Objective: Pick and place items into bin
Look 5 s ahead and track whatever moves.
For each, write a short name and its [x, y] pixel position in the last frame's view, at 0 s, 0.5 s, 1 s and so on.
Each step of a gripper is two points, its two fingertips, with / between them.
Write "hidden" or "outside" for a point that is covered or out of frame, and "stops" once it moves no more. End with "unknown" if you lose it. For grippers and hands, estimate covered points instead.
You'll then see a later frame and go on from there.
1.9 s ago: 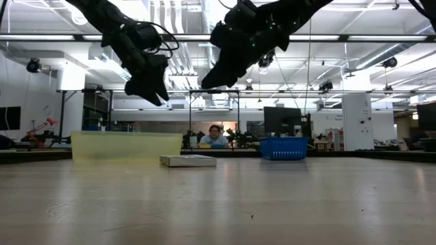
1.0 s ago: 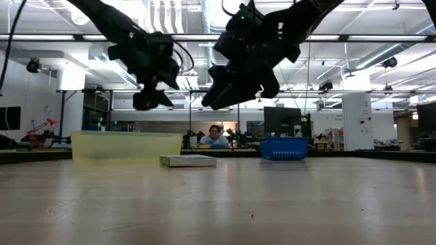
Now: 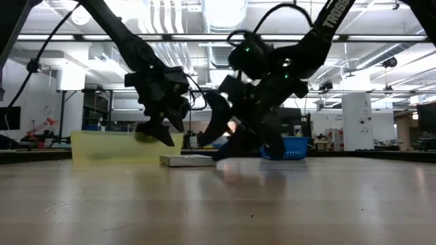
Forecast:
green and white Acer box: [188, 161] [181, 160] [178, 160] [178, 160] [179, 160] [182, 160] [200, 160] [222, 162] [231, 163] stops
robot's left gripper: [172, 143]/[180, 129] [172, 144]/[181, 129] [173, 144]/[181, 130] [185, 119]/[192, 103] [192, 94]/[198, 78] [192, 93]/[199, 77] [192, 93]/[199, 77] [190, 95]/[197, 79] [190, 96]/[199, 79] [189, 98]/[202, 83] [183, 123]/[199, 111]
robot's right gripper: [212, 158]/[201, 146] [194, 162]/[186, 149] [204, 167]/[194, 155] [200, 165]/[192, 154] [202, 163]/[197, 157] [212, 170]/[210, 169] [229, 177]/[229, 177] [272, 160]/[272, 160] [270, 158]/[268, 158] [278, 155]/[257, 154] [265, 155]/[243, 151]

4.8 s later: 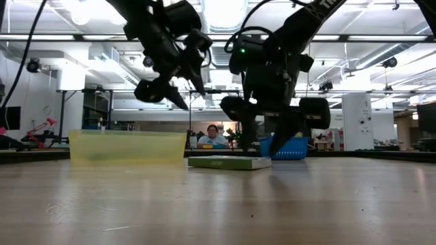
green and white Acer box: [230, 163] [230, 163] [230, 163] [230, 163] [230, 163] [230, 163] [232, 159] [234, 156] [235, 147] [240, 140] [243, 139]
robot's left gripper: [188, 103]/[202, 89] [179, 144]/[196, 134] [178, 158]/[197, 149] [185, 155]/[195, 150] [198, 152]/[199, 151] [187, 161]/[188, 160] [194, 173]/[195, 173] [195, 174]/[196, 173] [198, 172]/[199, 172] [207, 168]/[208, 168] [212, 166]/[212, 166]
robot's right gripper: [270, 156]/[247, 152] [265, 155]/[244, 151] [270, 163]/[249, 158] [273, 165]/[252, 161] [273, 166]/[251, 161] [272, 166]/[251, 161] [267, 164]/[246, 158] [265, 153]/[246, 148] [267, 139]/[248, 134] [263, 117]/[244, 113] [265, 119]/[246, 114]

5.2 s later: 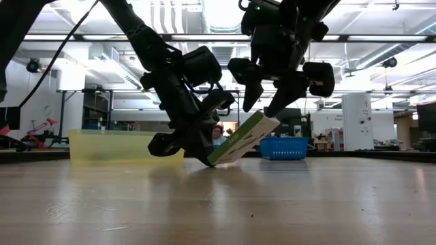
green and white Acer box: [243, 139] [236, 129] [239, 131] [241, 131] [247, 136] [262, 149] [277, 161] [280, 163] [273, 163] [284, 164] [280, 164]
robot's left gripper: [213, 166]/[213, 165] [214, 165]/[215, 164] [222, 159]/[223, 159] [224, 158]/[225, 157] [222, 159]/[223, 158] [222, 159]/[223, 158] [232, 152]/[232, 151] [238, 148]/[238, 147] [237, 149]/[238, 148] [241, 165]/[242, 164] [235, 177]/[236, 176]
robot's right gripper: [265, 119]/[245, 114] [248, 102]/[231, 97] [246, 98]/[230, 93] [244, 98]/[228, 93] [243, 95]/[228, 90] [262, 102]/[244, 98] [326, 141]/[302, 141] [324, 161]/[300, 158] [314, 162]/[291, 158] [317, 163]/[294, 159] [328, 153]/[303, 150]

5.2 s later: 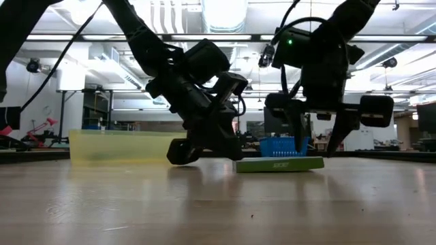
green and white Acer box: [278, 164] [269, 165] [265, 165] [260, 165] [256, 165] [255, 163] [254, 153] [251, 140] [247, 133] [247, 131] [247, 130]
robot's left gripper: [228, 184]/[228, 183] [212, 195]/[213, 194] [206, 198]/[206, 198] [197, 202]/[197, 202] [194, 203]/[194, 203] [195, 203]/[195, 203] [197, 202]/[197, 201] [204, 198]/[204, 198] [216, 190]/[216, 190] [218, 188]/[218, 188] [219, 185]/[219, 185]
robot's right gripper: [327, 158]/[301, 154] [319, 151]/[293, 146] [306, 141]/[282, 136] [319, 146]/[292, 140] [307, 166]/[281, 159] [289, 168]/[264, 158] [284, 144]/[261, 135] [280, 117]/[257, 109] [268, 105]/[247, 96] [260, 96]/[240, 87] [256, 91]/[237, 81]

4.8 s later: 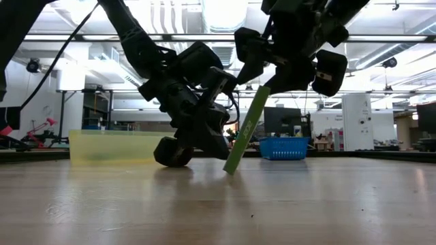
green and white Acer box: [247, 130] [248, 129] [252, 133] [270, 160] [275, 166] [276, 168] [275, 167] [273, 166] [271, 159] [264, 132] [264, 129]
robot's left gripper: [219, 186]/[219, 186] [220, 183]/[220, 183] [225, 167]/[225, 167] [225, 164]/[225, 164] [226, 168]/[226, 168] [217, 203]/[217, 203] [221, 200]/[221, 200] [224, 197]/[224, 197] [225, 194]/[226, 194] [228, 191]/[228, 191] [244, 179]/[244, 179]
robot's right gripper: [257, 93]/[238, 84] [255, 89]/[236, 80] [254, 87]/[235, 78] [257, 90]/[238, 82] [341, 125]/[308, 125] [349, 171]/[314, 167] [314, 177]/[282, 168] [305, 178]/[301, 177] [302, 152]/[302, 152] [279, 99]/[279, 99] [272, 92]/[272, 91]

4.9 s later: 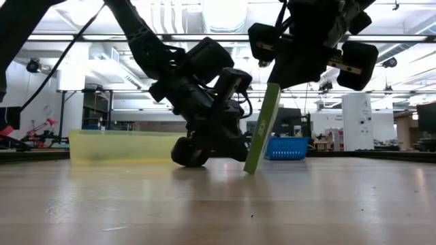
green and white Acer box: [262, 129] [272, 129] [274, 129] [275, 129] [275, 129] [275, 129] [275, 129] [275, 129] [276, 128] [274, 124] [261, 104]
robot's left gripper: [240, 182]/[240, 182] [260, 164]/[260, 164] [266, 158]/[266, 158] [265, 158]/[265, 158] [265, 157]/[265, 157] [265, 158]/[265, 158] [263, 160]/[263, 160] [263, 160]/[263, 160] [264, 159]/[264, 159] [263, 158]/[263, 158] [252, 121]/[252, 121]
robot's right gripper: [272, 92]/[271, 92] [270, 90]/[270, 90] [269, 92]/[268, 92] [268, 91]/[268, 91] [267, 89]/[266, 89] [260, 77]/[260, 76] [281, 82]/[262, 78] [285, 106]/[265, 101] [293, 114]/[279, 111] [288, 111]/[286, 110] [276, 93]/[274, 93]

